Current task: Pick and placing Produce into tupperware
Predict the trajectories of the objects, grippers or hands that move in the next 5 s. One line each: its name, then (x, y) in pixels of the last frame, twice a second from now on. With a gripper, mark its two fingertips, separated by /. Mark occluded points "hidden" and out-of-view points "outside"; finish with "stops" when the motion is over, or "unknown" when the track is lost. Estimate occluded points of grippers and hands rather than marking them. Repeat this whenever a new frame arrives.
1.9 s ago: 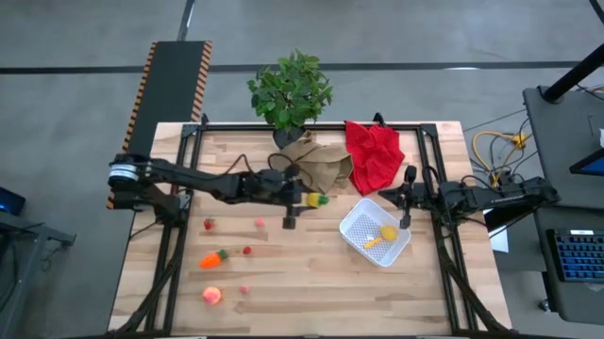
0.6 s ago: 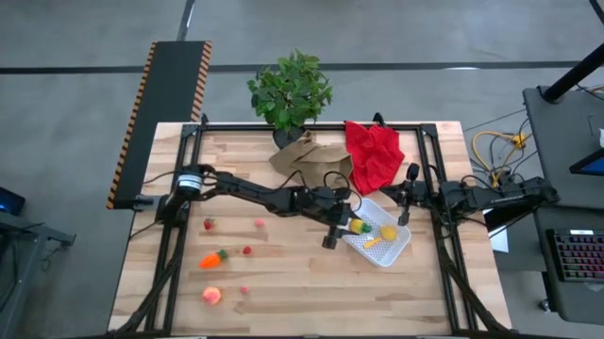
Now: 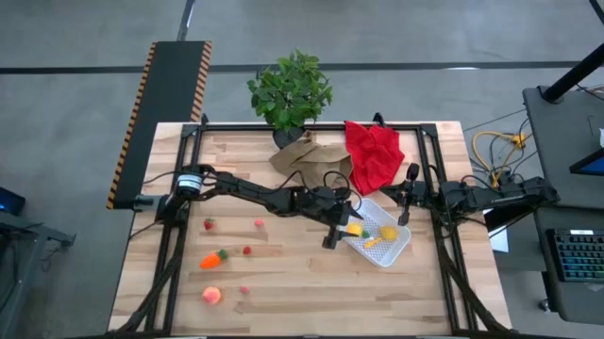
small pink toy fruit: (260, 223) (260, 223) (260, 223) hidden hidden hidden hidden hidden (324, 221) (346, 229) (347, 229)
robot's left gripper: (364, 218)/(360, 233) (355, 216)/(351, 232) (302, 204)/(302, 220) (265, 209)/(268, 223) (262, 214)/(265, 227) (263, 216)/(265, 228) (264, 221)/(265, 223) (299, 217)/(299, 219) (329, 216)/(329, 218) (353, 226)/(353, 229) (355, 226)/(354, 230)

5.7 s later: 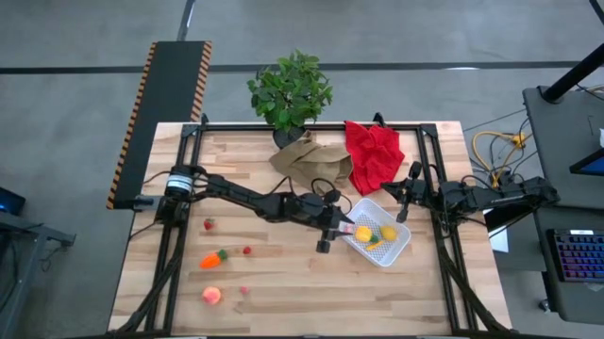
small red toy berry: (246, 250) hidden hidden hidden hidden hidden hidden (304, 232) (340, 229) (352, 233) (350, 235)
robot's left gripper: (355, 222)/(354, 231) (310, 220)/(309, 230) (264, 230)/(265, 240) (248, 247)/(250, 256) (247, 248)/(249, 257) (250, 248)/(252, 257) (254, 248)/(254, 252) (308, 228)/(308, 233) (343, 226)/(342, 230) (357, 229)/(356, 234) (357, 227)/(355, 235)

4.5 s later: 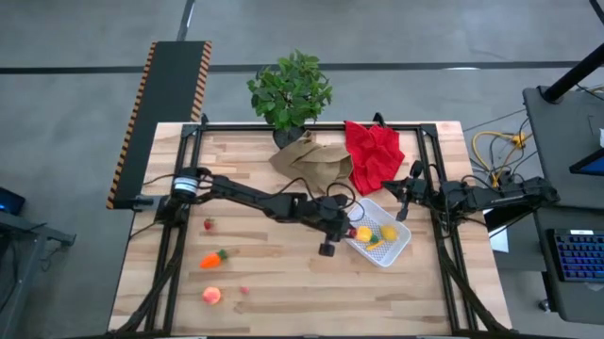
small pink toy fruit: hidden (351, 230) (364, 219) stops
toy strawberry: (209, 224) (209, 224) (209, 224) (209, 224) (209, 224) (209, 224) hidden hidden hidden hidden (308, 213)
robot's left gripper: (357, 229)/(356, 234) (357, 227)/(355, 235) (325, 210)/(325, 223) (256, 206)/(264, 216) (213, 214)/(224, 217) (203, 218)/(215, 221) (206, 222)/(218, 226) (209, 224)/(220, 227) (212, 222)/(218, 225) (267, 220)/(271, 224) (309, 209)/(311, 215)

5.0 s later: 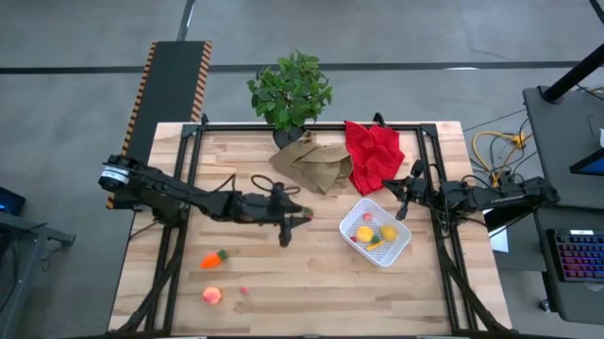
toy strawberry: (308, 213) (335, 222) (348, 225) stops
robot's left gripper: (309, 209)/(311, 215) (339, 217)/(340, 223) (355, 222)/(355, 229) (354, 216)/(355, 225) (340, 220)/(342, 229) (275, 225)/(279, 235) (228, 249)/(235, 258) (212, 259)/(219, 267) stops

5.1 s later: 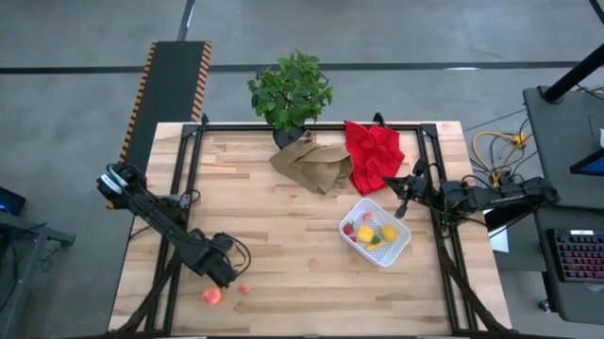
toy strawberry: (348, 228) (348, 228) (348, 228) (348, 228) (348, 228) hidden (357, 221) stops
orange toy carrot: hidden hidden hidden hidden (327, 222) (350, 225) (355, 230) stops
robot's left gripper: (210, 257)/(220, 270) (212, 259)/(219, 269) (218, 256)/(223, 264) (268, 243)/(271, 251) (323, 217)/(323, 226) (358, 221)/(357, 230) (362, 221)/(360, 233) (348, 221)/(345, 236) (287, 260)/(284, 276) (250, 282)/(251, 298) (246, 289)/(247, 305)

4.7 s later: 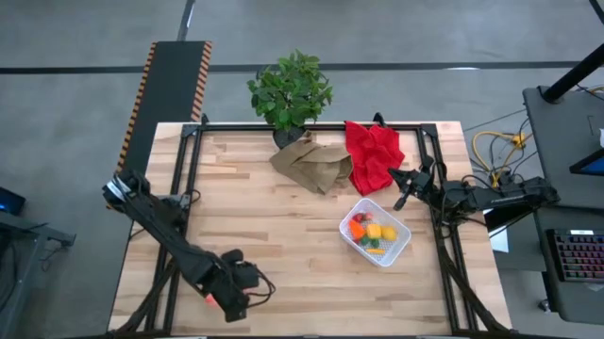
small pink toy fruit: (244, 289) hidden hidden hidden hidden (331, 238) (349, 228) (360, 230) hidden hidden (346, 230)
robot's left gripper: (249, 285)/(250, 301) (245, 287)/(247, 302) (246, 285)/(248, 300) (247, 288)/(248, 295) (279, 267)/(279, 270) (335, 231)/(334, 234) (357, 225)/(356, 228) (364, 224)/(363, 229) (356, 222)/(354, 235) (281, 238)/(281, 253) (248, 262)/(249, 277)

